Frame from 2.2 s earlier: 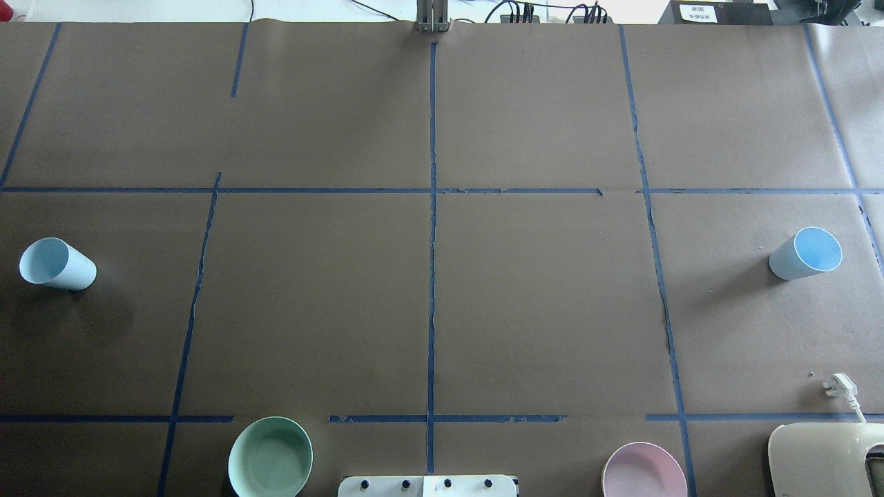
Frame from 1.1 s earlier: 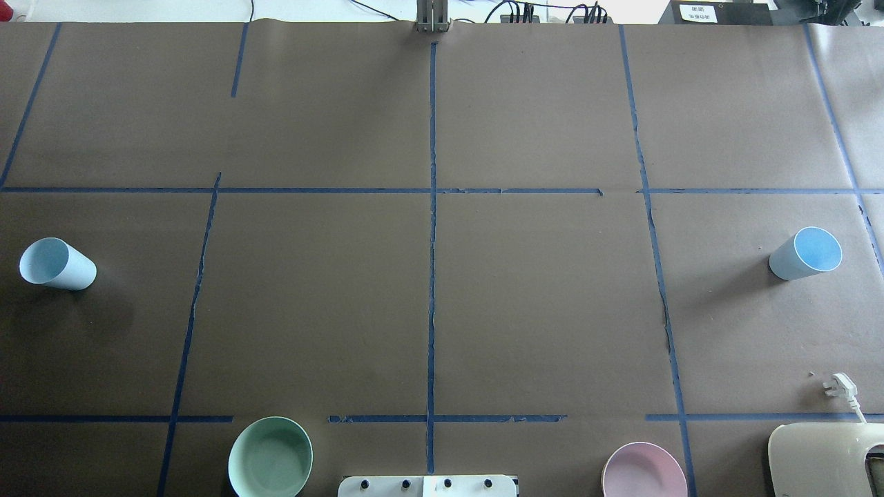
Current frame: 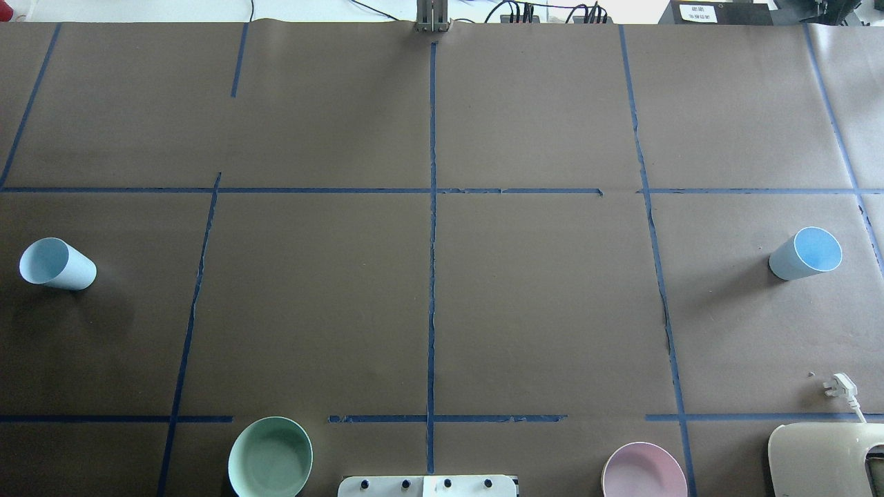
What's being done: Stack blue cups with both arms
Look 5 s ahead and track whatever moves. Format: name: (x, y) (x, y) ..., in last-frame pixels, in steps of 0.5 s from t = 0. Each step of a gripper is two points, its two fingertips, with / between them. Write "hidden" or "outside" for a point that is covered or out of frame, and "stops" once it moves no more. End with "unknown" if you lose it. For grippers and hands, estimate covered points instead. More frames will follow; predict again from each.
light blue cup: (58, 264) (58, 264) (58, 264) (58, 264) (58, 264) (59, 262) (87, 241) (175, 210) (322, 231) (396, 247) (422, 261)
robot's left gripper: outside outside/(13, 240) outside/(34, 256) outside/(46, 267) (5, 270)/(54, 267) (33, 271)/(43, 271) (56, 253)/(58, 252) (164, 209)/(166, 208) (336, 245)/(338, 244) (398, 256)/(400, 255) (407, 271)/(409, 270)

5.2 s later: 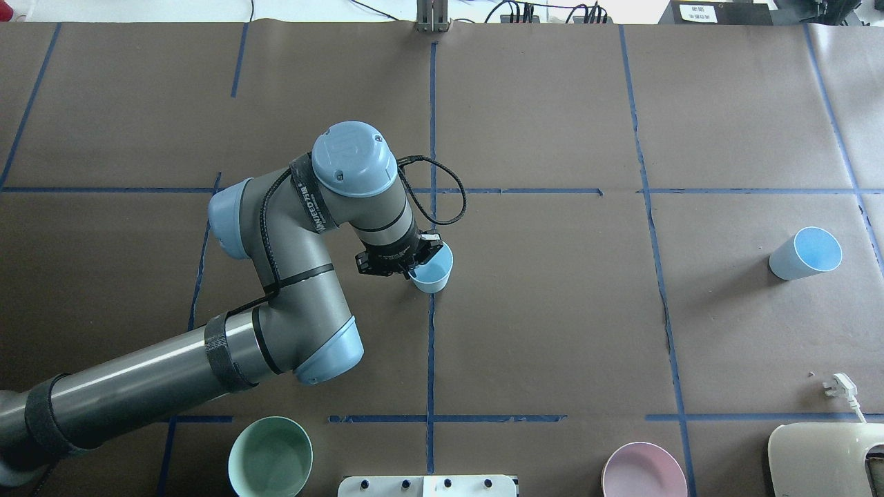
blue cup: (805, 254) (805, 254) (805, 254) (805, 254) (805, 254) (805, 254) (805, 254) (805, 254) (805, 254) (795, 241) (777, 219)
robot's left gripper: (409, 273)/(410, 273) (404, 276)/(419, 272) (387, 278)/(434, 263) (376, 271)/(429, 254) (264, 245)/(326, 228) (138, 228)/(207, 220) (59, 210)/(130, 208) (45, 205)/(116, 204) (42, 207)/(114, 205) (43, 207)/(114, 204) (16, 181)/(85, 186)
robot's right gripper: outside outside outside outside outside (879, 210)/outside (828, 234)/(874, 240) (811, 243)/(857, 248) (802, 245)/(838, 249) (809, 243)/(811, 243) (780, 206)/(782, 206)

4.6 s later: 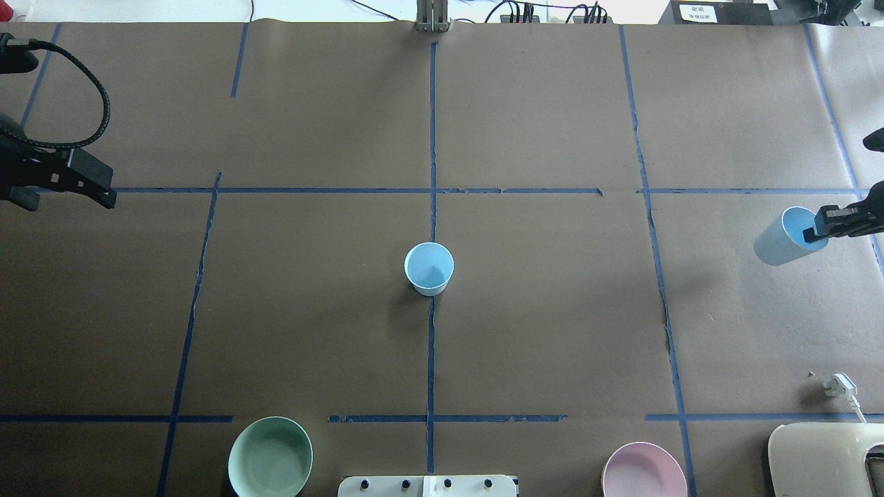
blue cup: (791, 236) (773, 214) (647, 224) (506, 239) (416, 247) (419, 246) (423, 250) (426, 262) stops
robot's left gripper: (40, 204)/(111, 202) (1, 172)/(70, 179) outside outside outside outside outside outside outside outside outside
robot's right gripper: (806, 239)/(808, 239) (763, 190)/(764, 190) (599, 178)/(601, 178) (469, 246)/(471, 246) (436, 248)/(438, 249) (439, 247)/(441, 247) (442, 246)/(446, 247) (427, 242)/(467, 247) (418, 237)/(477, 244) (435, 219)/(496, 227) (542, 176)/(606, 176)

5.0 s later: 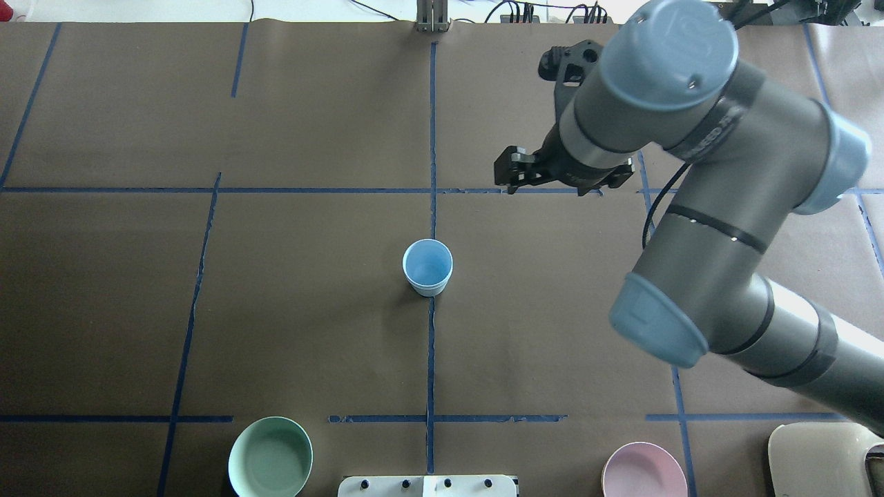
robot's right gripper: (554, 173)/(617, 172) (733, 161)/(793, 151) (878, 188)/outside outside outside outside outside outside stops

